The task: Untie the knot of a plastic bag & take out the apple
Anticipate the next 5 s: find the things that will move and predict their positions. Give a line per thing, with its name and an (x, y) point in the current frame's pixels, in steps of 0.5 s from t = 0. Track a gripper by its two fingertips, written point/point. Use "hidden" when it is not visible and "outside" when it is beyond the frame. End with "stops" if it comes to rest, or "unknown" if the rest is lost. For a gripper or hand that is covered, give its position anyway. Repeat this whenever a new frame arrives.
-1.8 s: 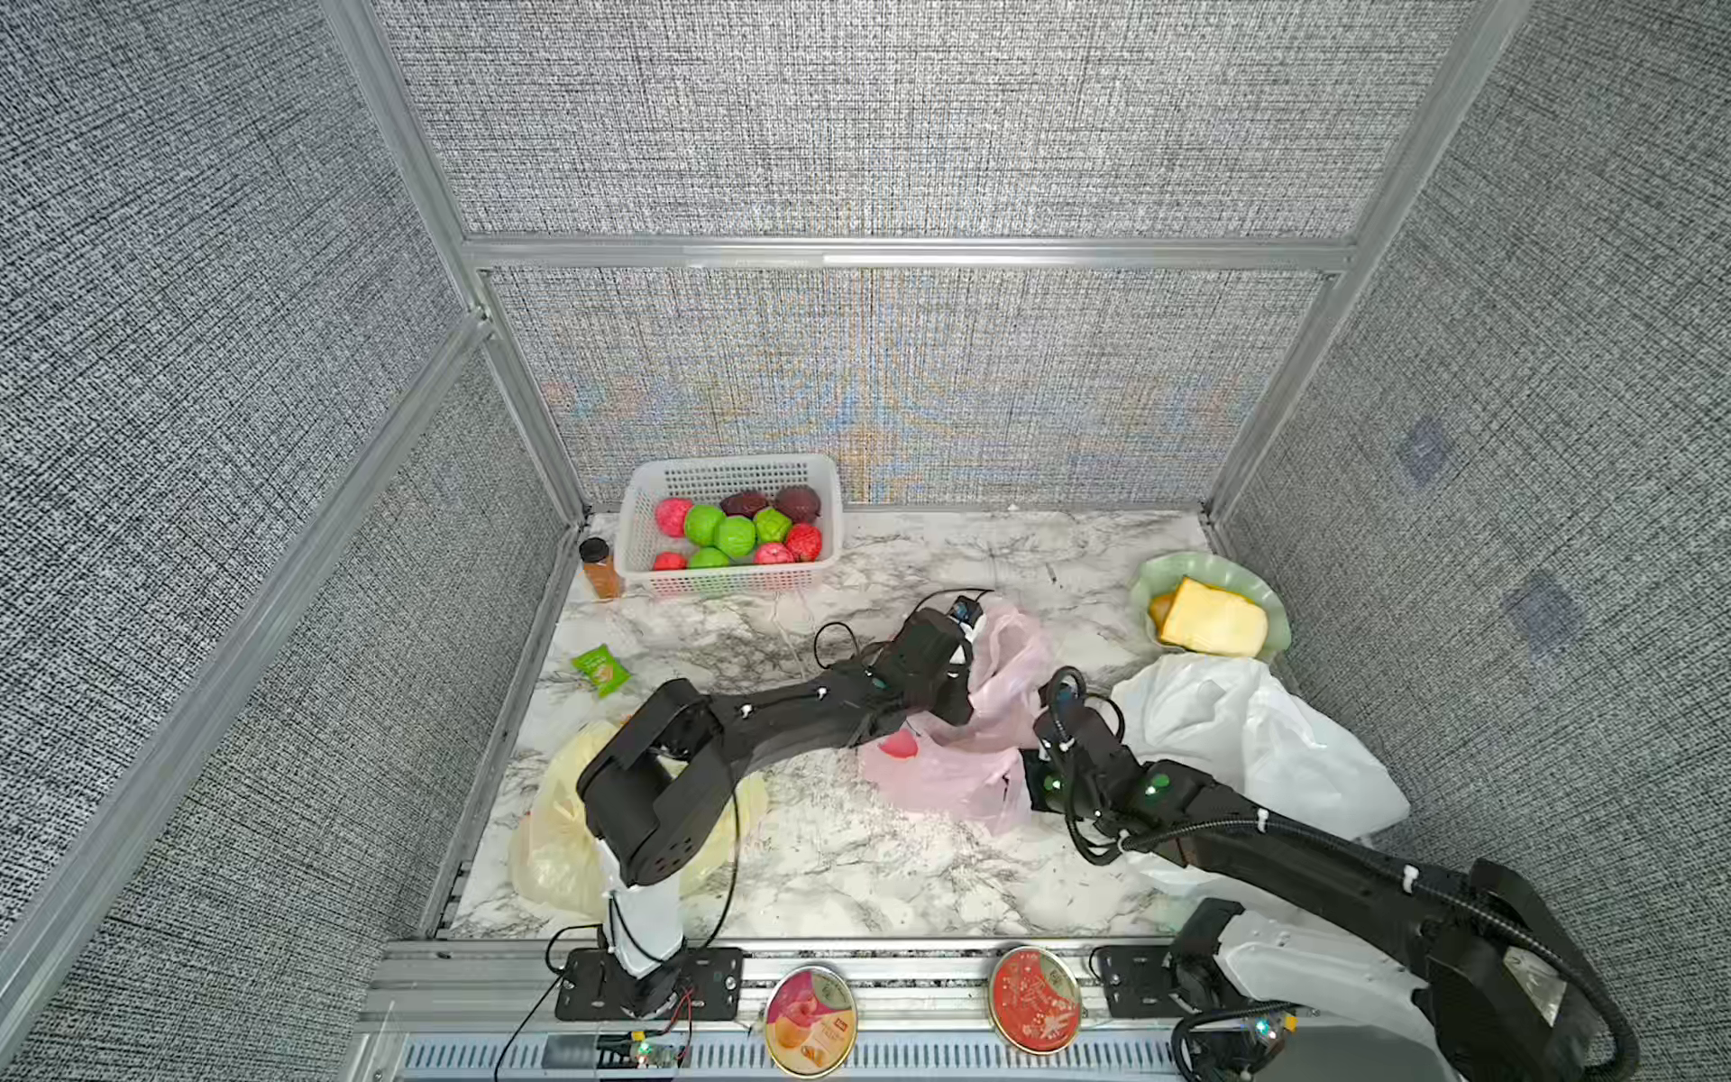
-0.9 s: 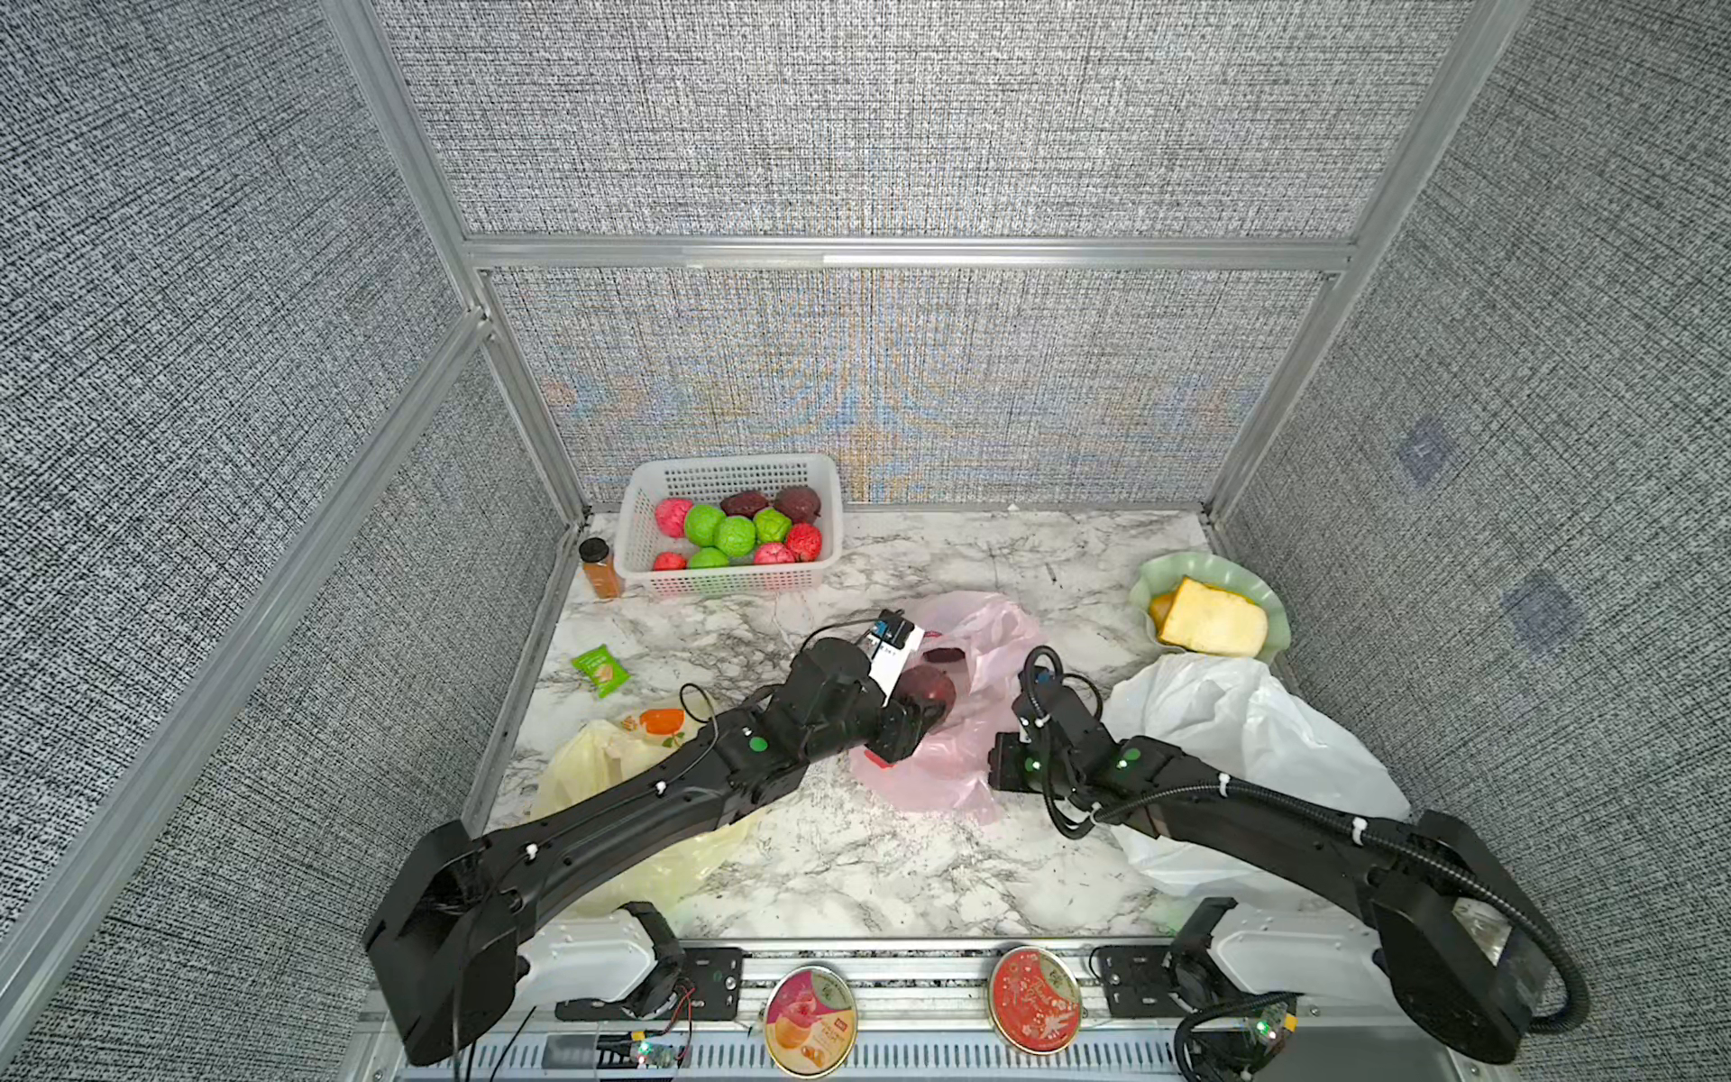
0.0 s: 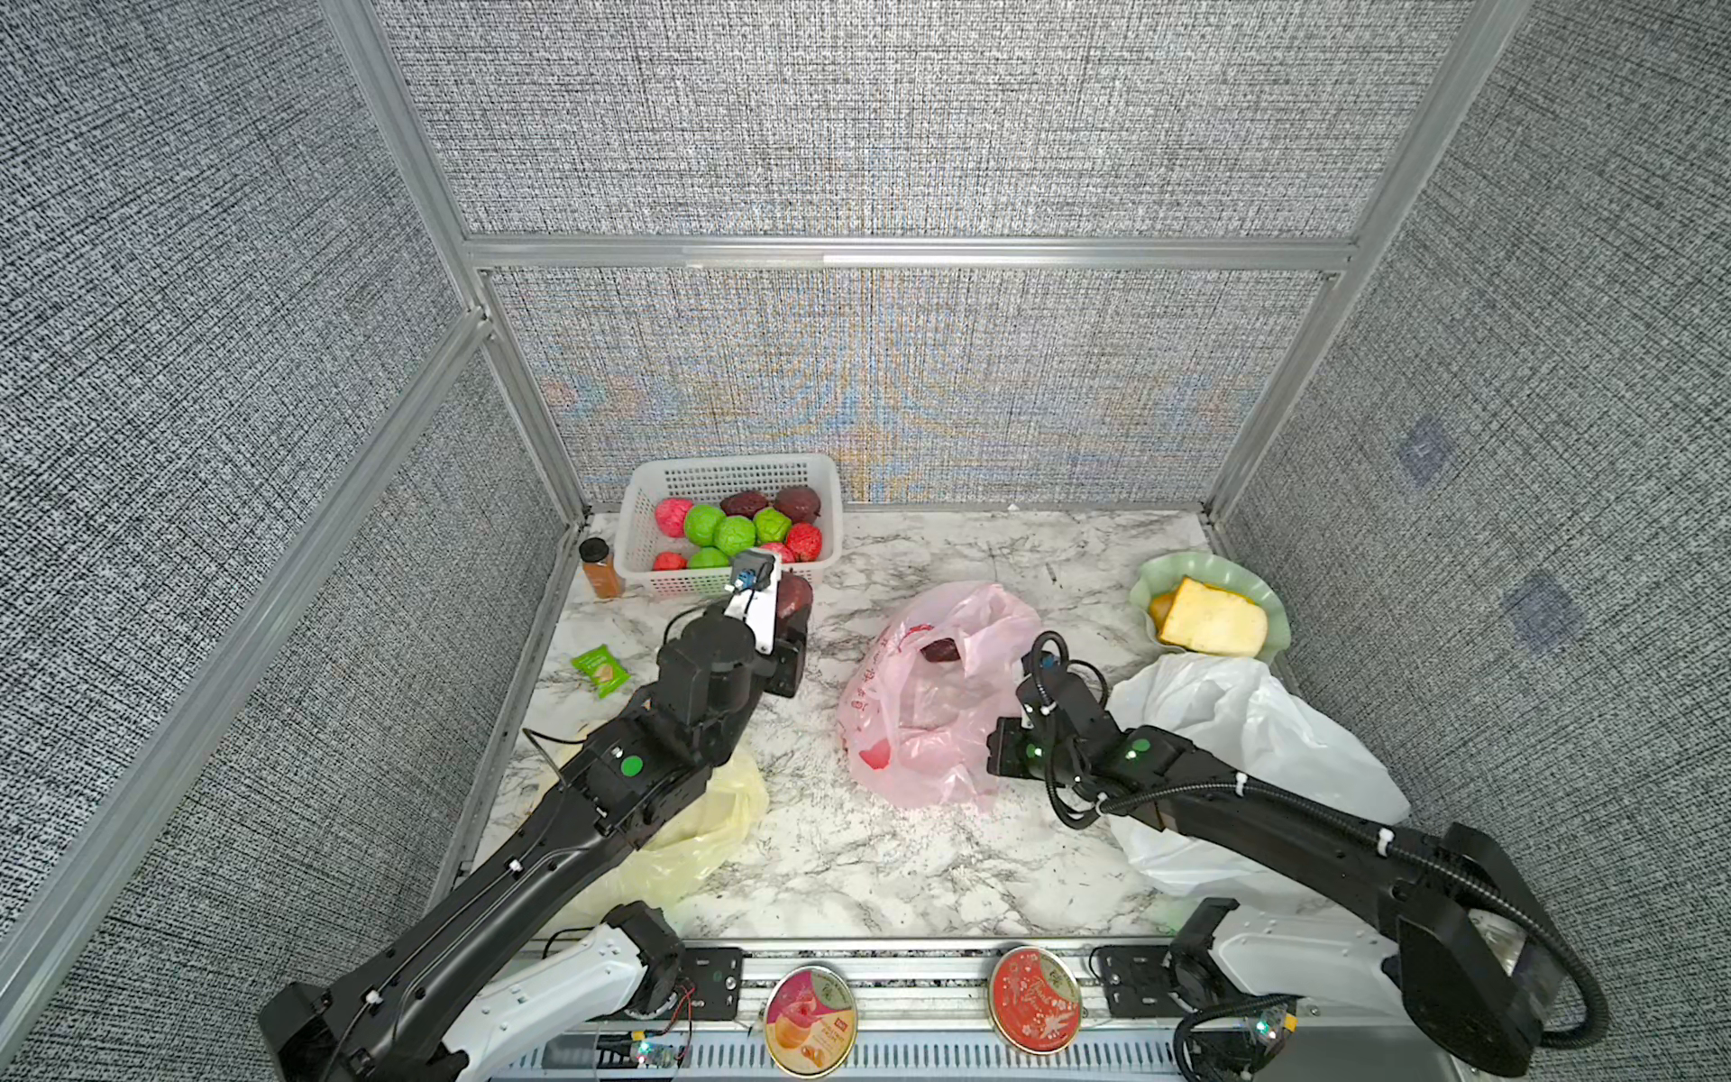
pink plastic bag: (941, 692) (939, 690) (942, 697) (944, 701) (944, 699) (940, 700) (949, 707) (957, 709) (955, 698) (941, 716) (928, 736)
dark red apple: (787, 598) (760, 500) (777, 499) (790, 499) stops
left gripper: (763, 595)/(806, 609) (738, 503)/(779, 511) (755, 492)/(792, 498) (751, 480)/(792, 485) (768, 507)/(815, 515) (867, 624)/(909, 651) (932, 657)/(967, 687) (968, 652)/(998, 679) (968, 646)/(995, 674) (950, 665)/(977, 694) (934, 683)/(961, 714)
right gripper: (990, 744)/(993, 736) (993, 741)/(995, 733) (996, 747)/(999, 739) (997, 749)/(999, 741) (991, 746)/(994, 738) (977, 748)/(980, 740) (992, 766)/(997, 758) (995, 766)/(1001, 757) (1025, 701)/(1028, 692) (998, 719)/(1001, 711) (980, 743)/(983, 735)

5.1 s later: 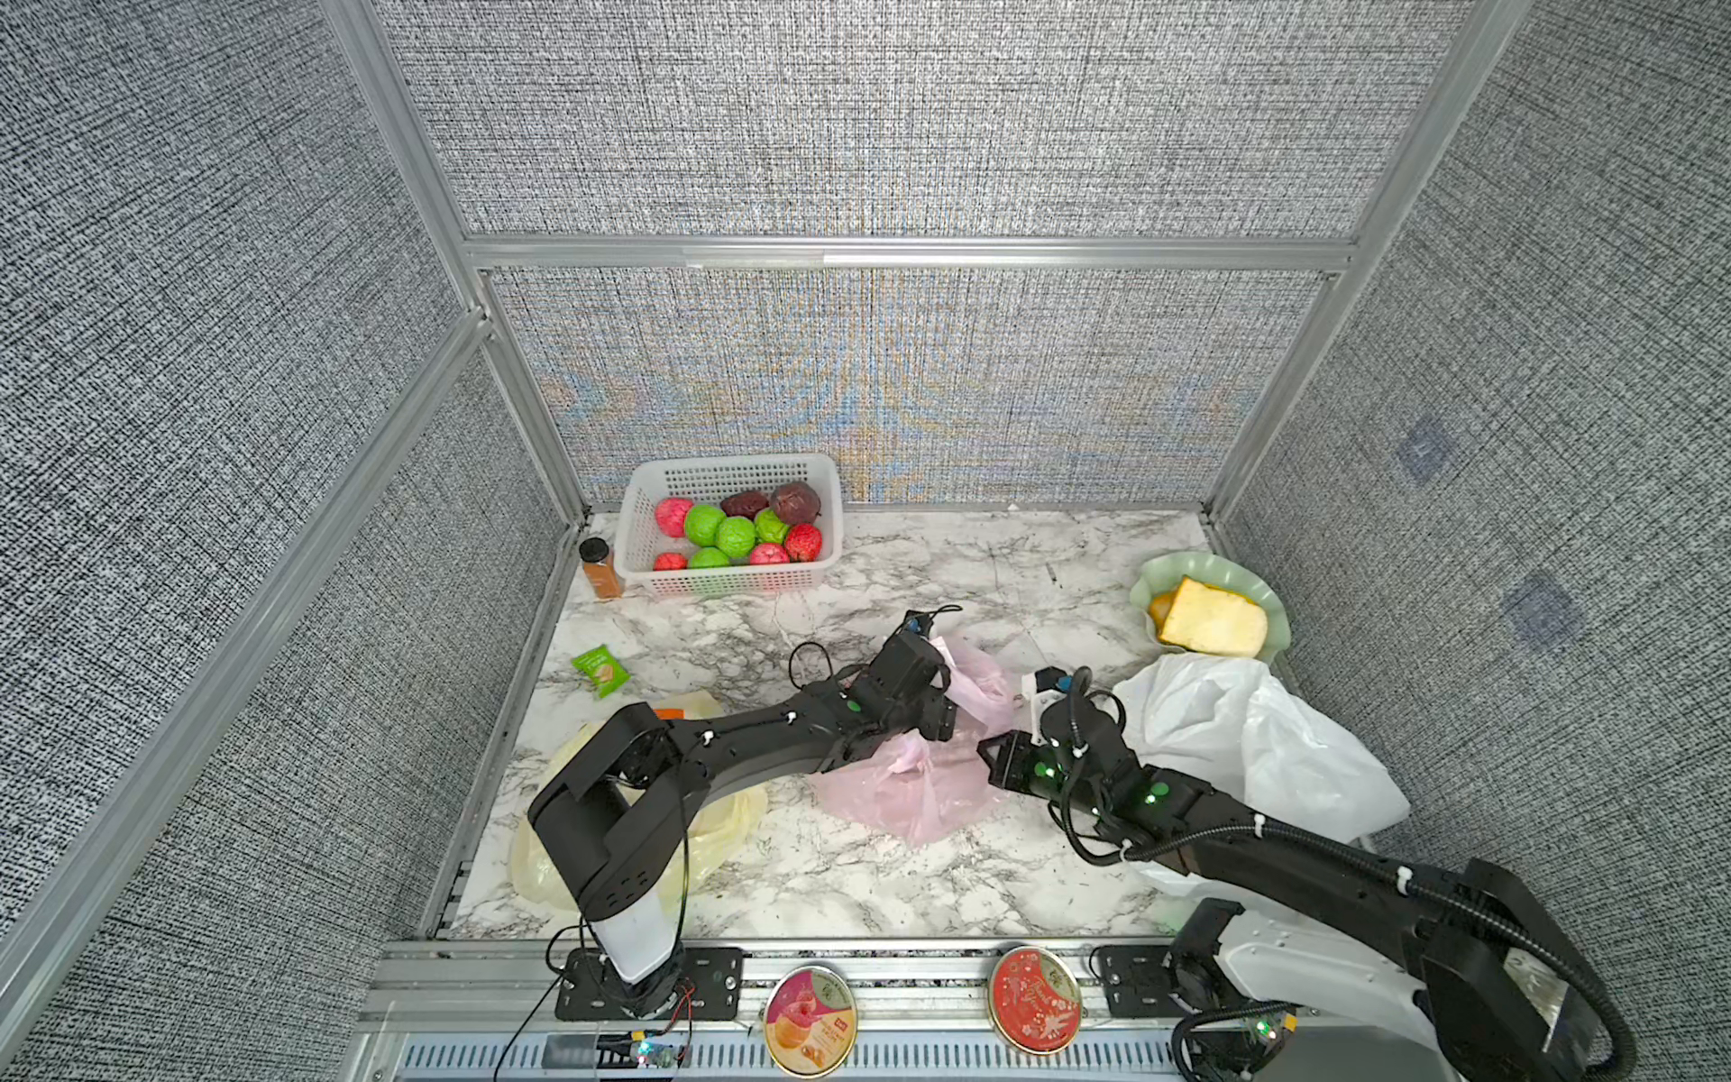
pink plastic bag: (925, 741) (933, 735) (938, 727) (937, 718) (939, 718) (936, 731) (925, 724) (914, 692) (917, 692) (921, 676) (937, 674)
dark red apple: hidden hidden hidden hidden hidden hidden hidden (921, 688) (902, 657) (840, 576) (740, 487)
left gripper: (930, 687)/(957, 720) (951, 679)/(980, 711) (957, 677)/(987, 709) (957, 679)/(988, 711) (952, 680)/(984, 712) (932, 687)/(962, 718) (912, 688)/(942, 725) (902, 669)/(932, 715) (880, 638)/(920, 684) (813, 573)/(864, 589) (718, 485)/(767, 491)
right gripper: (979, 752)/(982, 744) (993, 750)/(998, 742) (998, 750)/(1003, 742) (991, 751)/(996, 742) (995, 747)/(1000, 738) (1001, 744)/(1004, 736) (1000, 718)/(1003, 710) (1017, 657)/(1019, 649) (1012, 652)/(1015, 644) (984, 608)/(987, 600) (1015, 596)/(1023, 588)

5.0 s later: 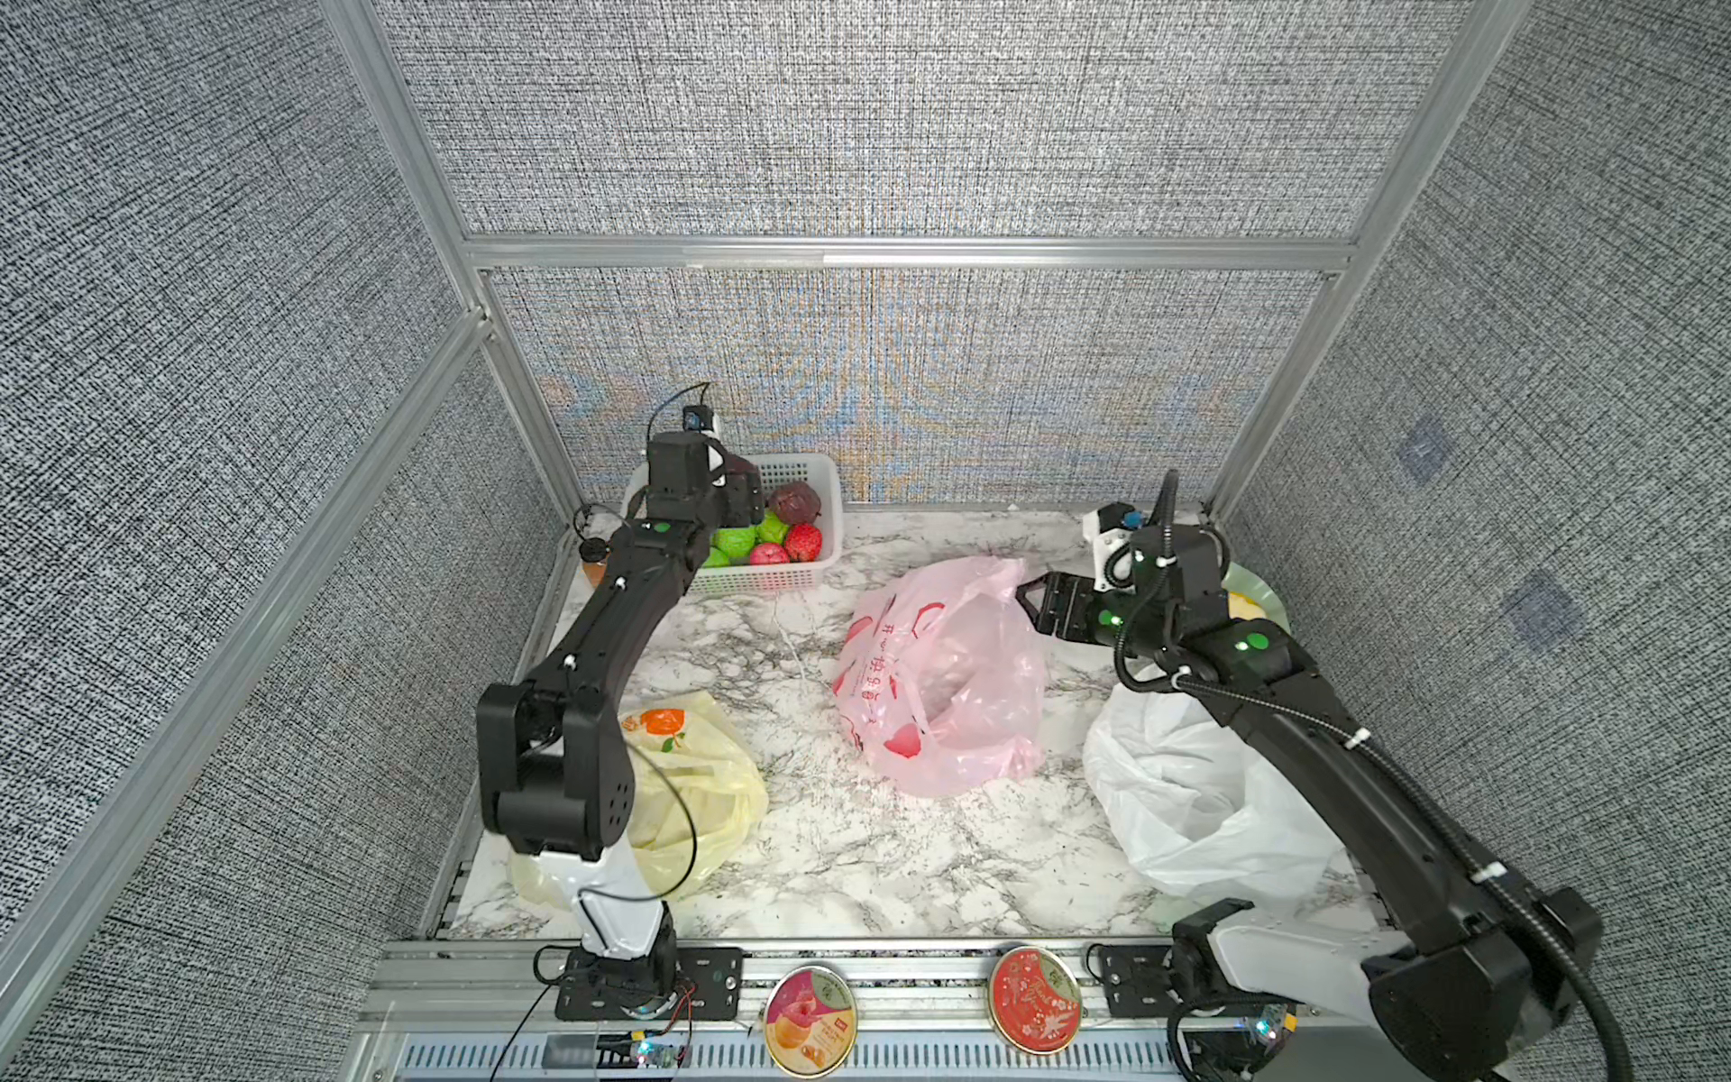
dark red apple: (733, 481) (713, 504) (716, 541) stops
left gripper: (711, 479)/(760, 484) (691, 491)/(740, 492) (680, 470)/(736, 467) (656, 455)/(713, 450) (635, 518)/(691, 513) (633, 619)/(688, 616) (649, 665)/(708, 663) (631, 664)/(702, 661) (621, 667)/(702, 664) stops
right gripper: (1017, 595)/(1025, 587) (1073, 620)/(1094, 602) (1114, 620)/(1146, 601) (1142, 637)/(1190, 631) (1165, 681)/(1217, 689) (1142, 693)/(1196, 701) (1128, 695)/(1182, 701) (1128, 676)/(1184, 683) (1127, 651)/(1184, 662) stops

